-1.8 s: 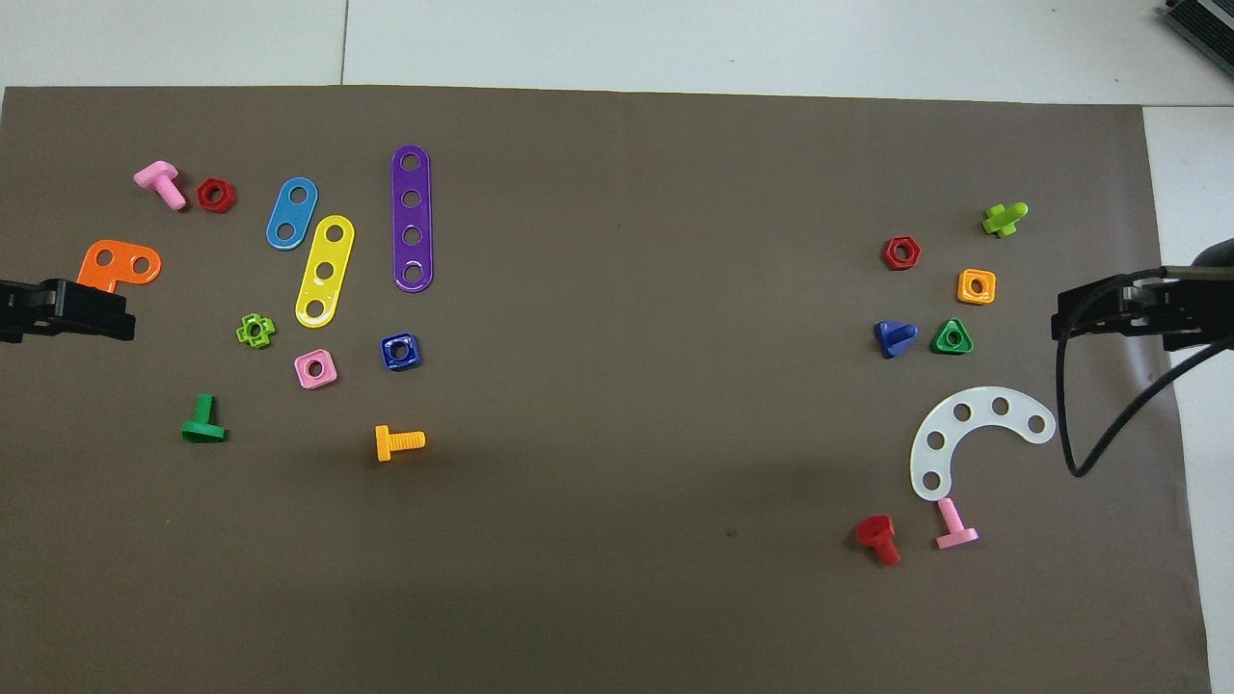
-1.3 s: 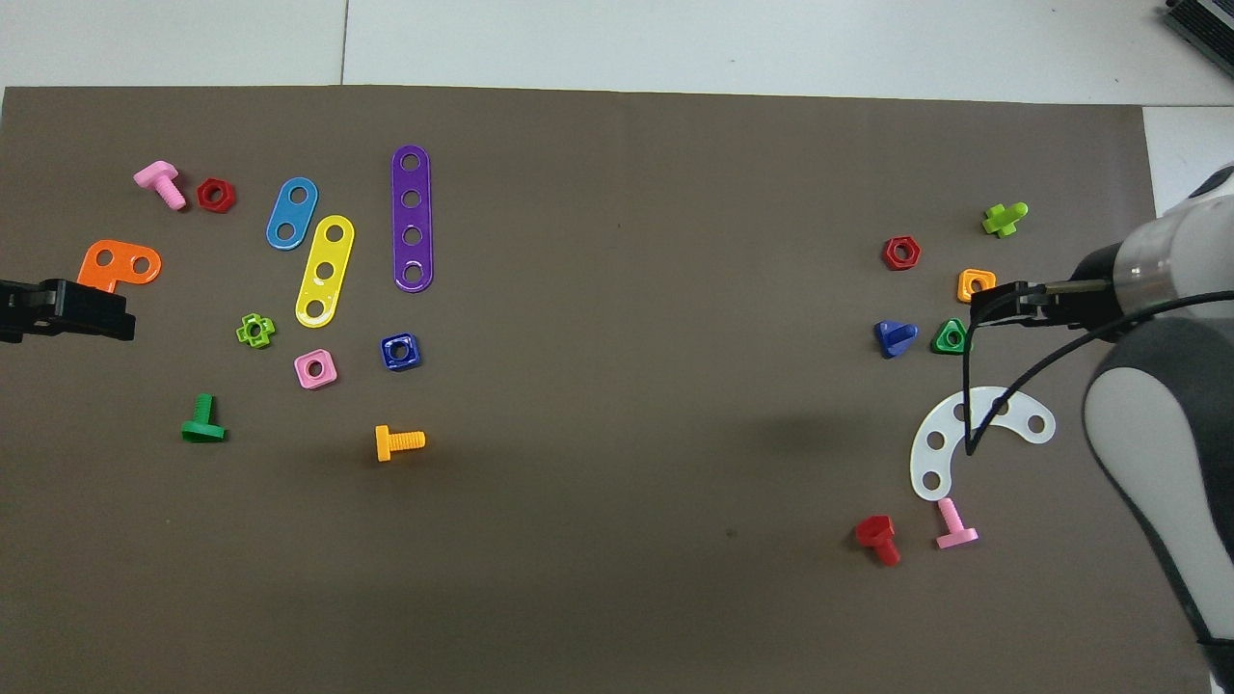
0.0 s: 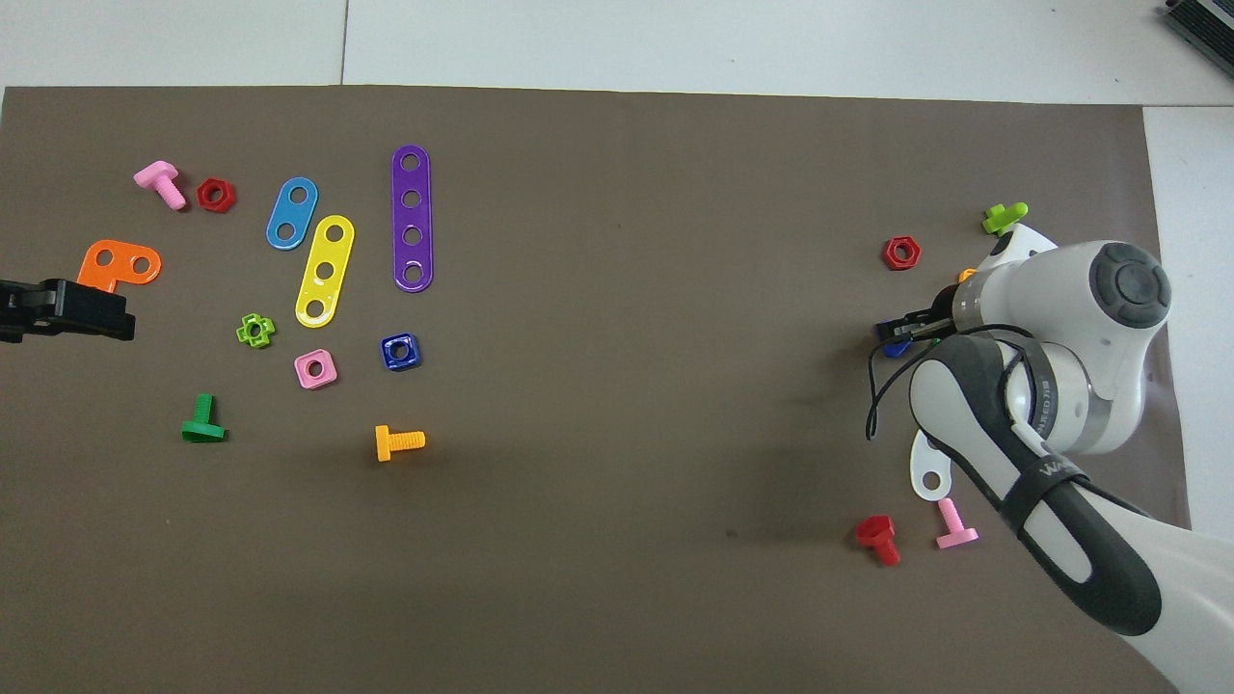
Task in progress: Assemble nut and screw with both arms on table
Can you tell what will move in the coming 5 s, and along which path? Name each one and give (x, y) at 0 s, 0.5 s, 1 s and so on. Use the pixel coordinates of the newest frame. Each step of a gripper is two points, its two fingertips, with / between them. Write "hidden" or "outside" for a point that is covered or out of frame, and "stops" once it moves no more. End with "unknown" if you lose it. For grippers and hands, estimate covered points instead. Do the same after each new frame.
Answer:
blue triangular-head screw: (895, 337) (895, 337) (897, 328) hidden hidden hidden hidden hidden hidden (571, 347) (571, 347)
robot's left gripper: (120, 325)/(14, 329) (120, 325)/(14, 329) (120, 325)/(14, 329) (120, 325)/(14, 329) (120, 325)/(14, 329) (120, 325)/(14, 329) (127, 326)/(21, 328) (147, 336)/(43, 336) (235, 357)/(142, 351) (352, 330)/(277, 330) (415, 327)/(357, 335)
robot's right gripper: (921, 326)/(883, 335) (907, 331)/(894, 334) (908, 299)/(893, 300) (758, 291)/(742, 289) (626, 312)/(611, 309) (584, 339)/(570, 336) (580, 341)/(566, 338) (580, 344)/(562, 339) (655, 309)/(586, 285) (856, 275)/(772, 252) (1033, 315)/(939, 301)

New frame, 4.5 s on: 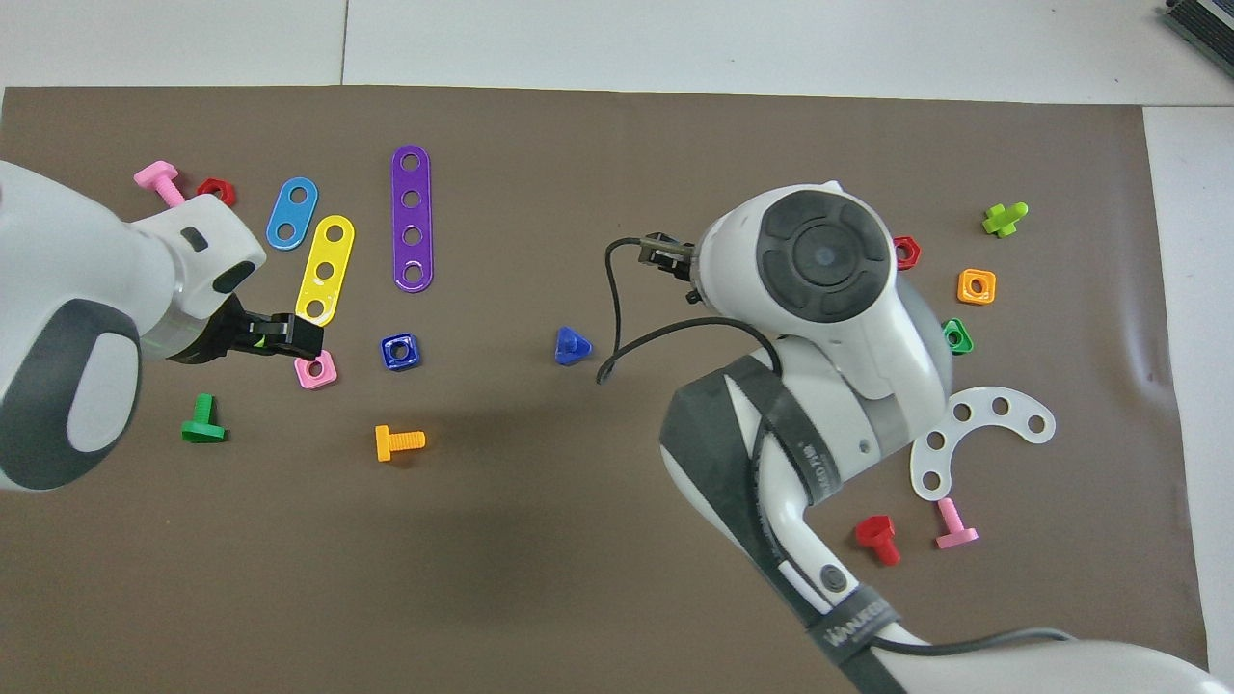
blue square nut: (399, 351) (399, 351) (399, 351) (399, 351) (399, 351) (407, 344) (416, 335) (491, 338) (553, 338) (567, 339) (568, 337)
robot's left gripper: (346, 331)/(270, 331) (408, 326)/(350, 334) (422, 332)/(374, 341) (421, 340)/(376, 348) (416, 342)/(380, 349) (413, 340)/(382, 346) (448, 321)/(414, 327) (545, 329)/(511, 338) (576, 327)/(543, 336) stops
robot's right gripper: (836, 275)/(753, 251) (1020, 311)/(927, 296) (1163, 336)/(1064, 325) (1219, 321)/(1111, 309) (1214, 322)/(1106, 309) (1212, 331)/(1104, 318) (1224, 332)/(1116, 318) (1215, 333)/(1108, 320) stops

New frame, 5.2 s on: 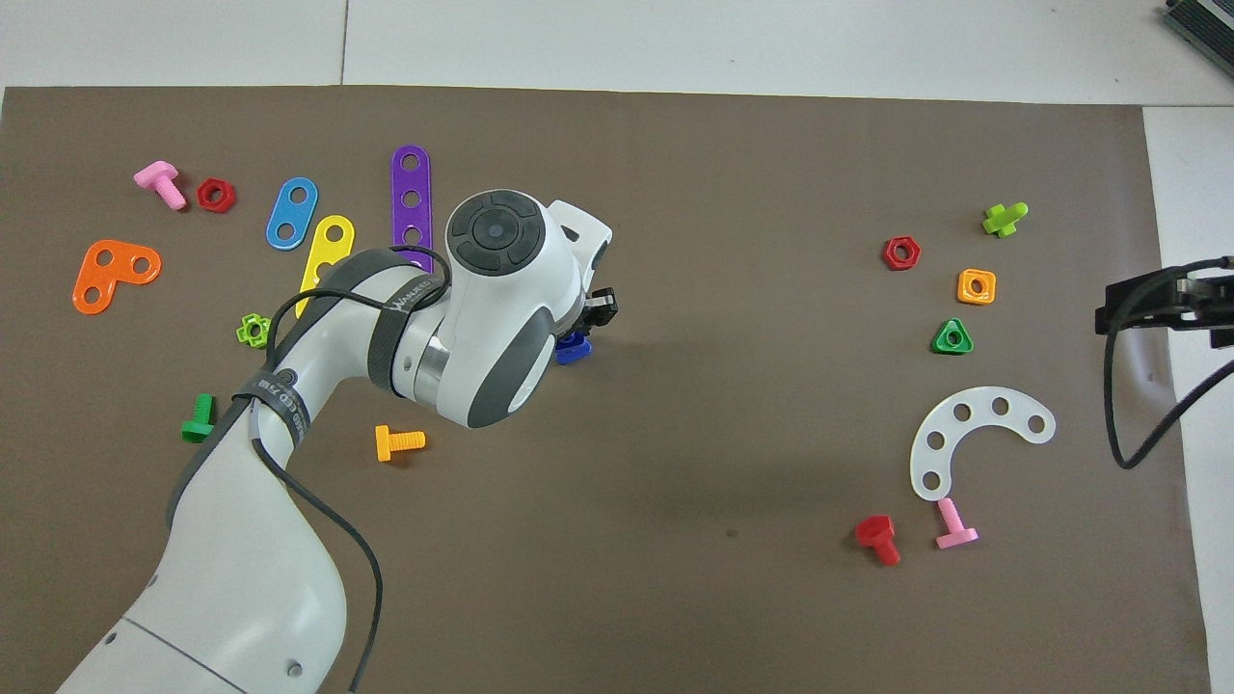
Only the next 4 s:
robot's left gripper: (582, 323)/(549, 332) (585, 325)/(552, 334) (583, 332)/(551, 340) (596, 325)/(532, 341) (512, 276)/(439, 295) (274, 283)/(186, 291) (177, 326)/(81, 331) (165, 337)/(61, 341) (159, 314)/(53, 318)

